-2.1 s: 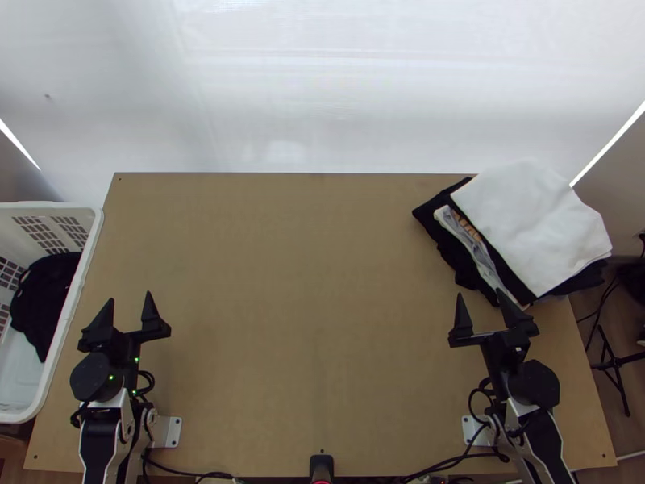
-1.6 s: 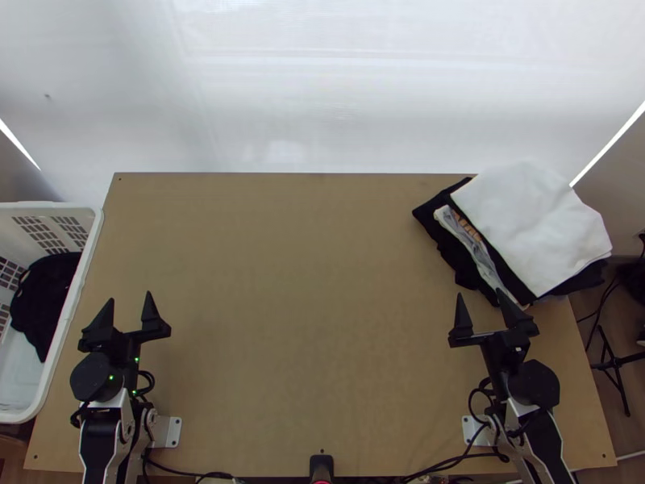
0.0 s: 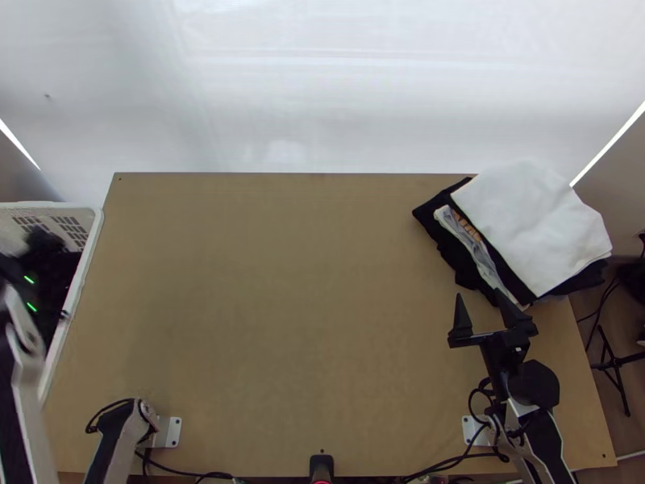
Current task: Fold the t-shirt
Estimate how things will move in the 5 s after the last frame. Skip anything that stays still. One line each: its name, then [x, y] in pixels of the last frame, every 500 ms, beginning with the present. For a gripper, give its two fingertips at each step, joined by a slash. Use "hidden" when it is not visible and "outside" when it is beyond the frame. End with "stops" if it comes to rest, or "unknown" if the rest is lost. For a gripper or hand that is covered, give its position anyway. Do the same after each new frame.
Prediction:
black t-shirt: [46, 300] [46, 300] [46, 300] [46, 300] [46, 300] [36, 288] hidden [209, 260] [213, 281] [187, 284] [178, 299]
robot's left gripper: outside/[39, 226] outside [3, 293]/[28, 272] [53, 286]/[74, 268] [68, 280]/[78, 273] outside outside [146, 213]/[147, 213] [158, 246]/[158, 246] [28, 239]/[28, 239] [170, 247]/[170, 247]

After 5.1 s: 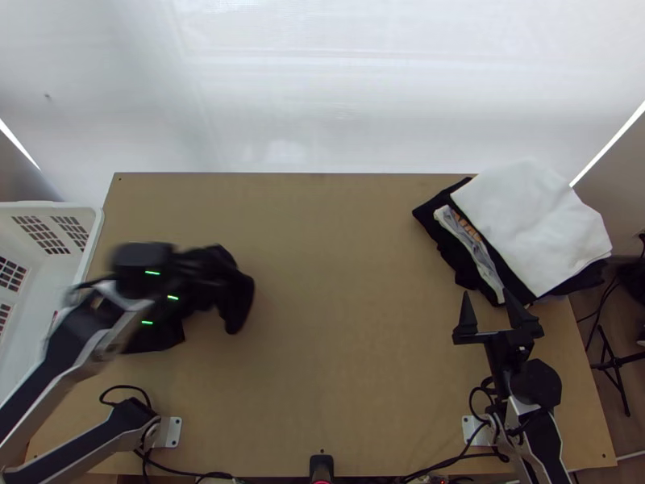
black t-shirt: [176, 302] [230, 300] [284, 297] [316, 295] stops
robot's left gripper: [204, 261]/[204, 261] [319, 303]/[319, 303] [393, 274]/[393, 274] [402, 233]/[435, 248] [277, 178]/[312, 187] [166, 192]/[205, 190] [128, 229]/[166, 223] [132, 236]/[168, 229] stops
robot's right gripper: [462, 292]/[503, 288] [461, 292]/[503, 288] [461, 292]/[503, 288] [459, 292]/[500, 288] [460, 292]/[501, 288] [446, 264]/[488, 258] [350, 299]/[374, 263] [318, 371]/[319, 336] [297, 361]/[296, 335] [293, 348]/[292, 322] [289, 340]/[290, 314]

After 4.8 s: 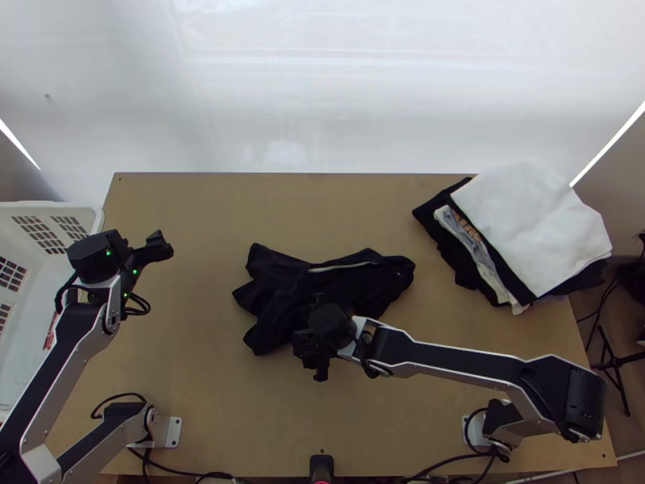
black t-shirt: [316, 295] [316, 295] [316, 293] [317, 287] [340, 271] [362, 254] [374, 247] stops
robot's left gripper: [128, 240]/[163, 231] [129, 237]/[164, 229] [127, 236]/[162, 227] [122, 230]/[158, 221] [146, 243]/[181, 238] [194, 264]/[228, 269] [218, 267]/[250, 275] [293, 262]/[320, 273] [320, 273]/[346, 284] [337, 271]/[338, 272] [327, 261]/[347, 270]
robot's right gripper: [291, 343]/[291, 316] [291, 340]/[292, 313] [288, 325]/[290, 300] [290, 292]/[291, 291] [333, 223]/[334, 223] [399, 189]/[400, 189] [429, 186]/[429, 186] [411, 199]/[411, 198] [410, 199]/[411, 198] [416, 202]/[417, 202] [418, 206]/[418, 206]

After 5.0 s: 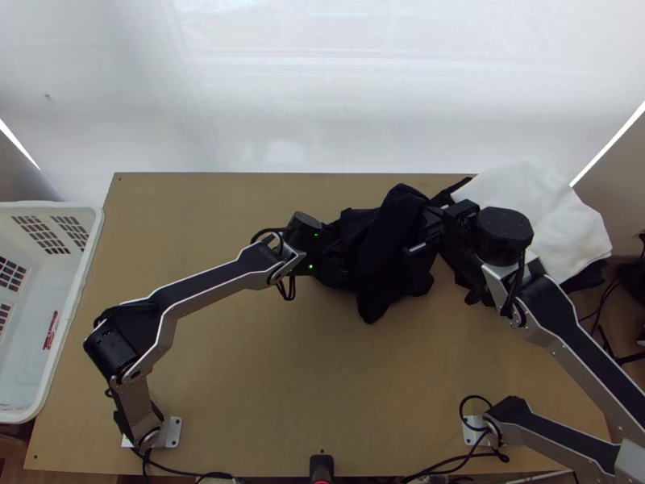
black t-shirt: [376, 251] [374, 254] [372, 256] [356, 250] [321, 239] [293, 246] [302, 312] [326, 336] [336, 329] [331, 368] [329, 374]
robot's left gripper: [327, 261]/[347, 270] [335, 261]/[335, 261] [326, 247]/[326, 247] [271, 208]/[271, 208] [150, 184]/[150, 184] [78, 193]/[78, 193] [5, 239]/[5, 239] [14, 248]/[14, 248] [44, 266]/[44, 266] [23, 311]/[23, 311] [112, 311]/[112, 311]
robot's right gripper: [418, 206]/[418, 206] [418, 214]/[419, 214] [422, 216]/[422, 215] [422, 214]/[423, 214] [440, 203]/[441, 203] [507, 205]/[508, 205] [620, 292]/[621, 292] [628, 306]/[629, 306] [618, 301]/[619, 300] outside [563, 320]/[563, 320]

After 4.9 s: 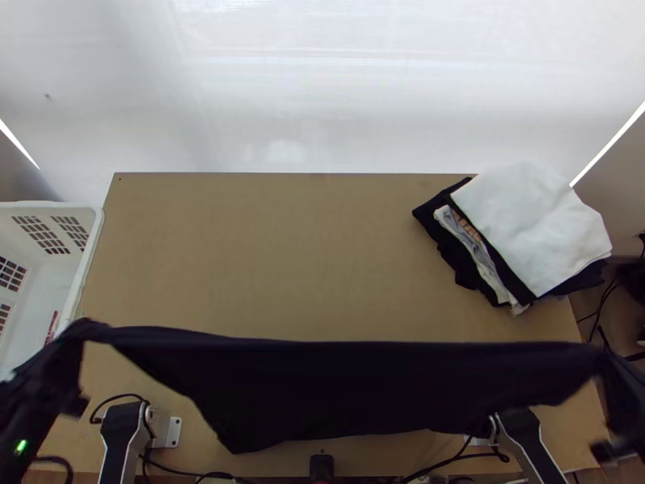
black t-shirt: [331, 382] [321, 344] [313, 296] [310, 288] [307, 281] stops
robot's left gripper: [87, 316]/[87, 316] [160, 277]/[160, 277] [175, 227]/[175, 227] [167, 212]/[178, 205] [157, 198]/[183, 182] [165, 225]/[195, 213] [167, 229]/[200, 219] [171, 234]/[205, 225] [170, 249]/[205, 247] [177, 327]/[209, 340] [199, 354]/[222, 380]
robot's right gripper: [596, 341]/[597, 341] [462, 251]/[462, 251] [430, 197]/[431, 197] [418, 180]/[430, 179] [421, 211]/[456, 216] [421, 336]/[449, 337] [415, 345]/[435, 345] [408, 338]/[428, 337] [410, 328]/[412, 328] [413, 322]/[414, 322] [414, 315]/[415, 315]

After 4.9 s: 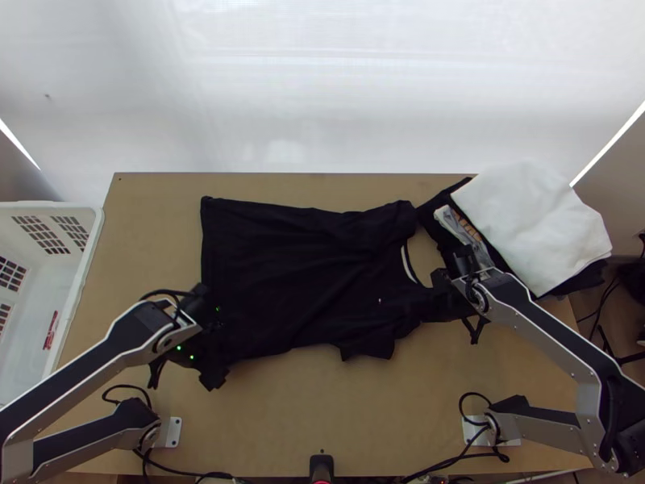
black t-shirt: [307, 279] [307, 279] [308, 277] [314, 263] [302, 229] [287, 176] [289, 206] [304, 291] [316, 356] [311, 342] [303, 335]
robot's left gripper: [195, 352]/[219, 378] [207, 359]/[227, 387] [223, 357]/[223, 358] [217, 298]/[217, 298] [164, 213]/[164, 213] [61, 120]/[61, 120] outside [62, 239]/[62, 239] [168, 296]/[168, 296] [189, 259]/[189, 259] [188, 236]/[206, 230]
robot's right gripper: [413, 316]/[414, 316] [417, 313]/[418, 313] [422, 311]/[423, 311] [433, 296]/[434, 297] [443, 212]/[444, 212] [492, 92]/[493, 93] [622, 168]/[623, 168] [537, 268]/[538, 267] [452, 262]/[453, 262] [422, 251]/[423, 251] [408, 260]/[409, 260]

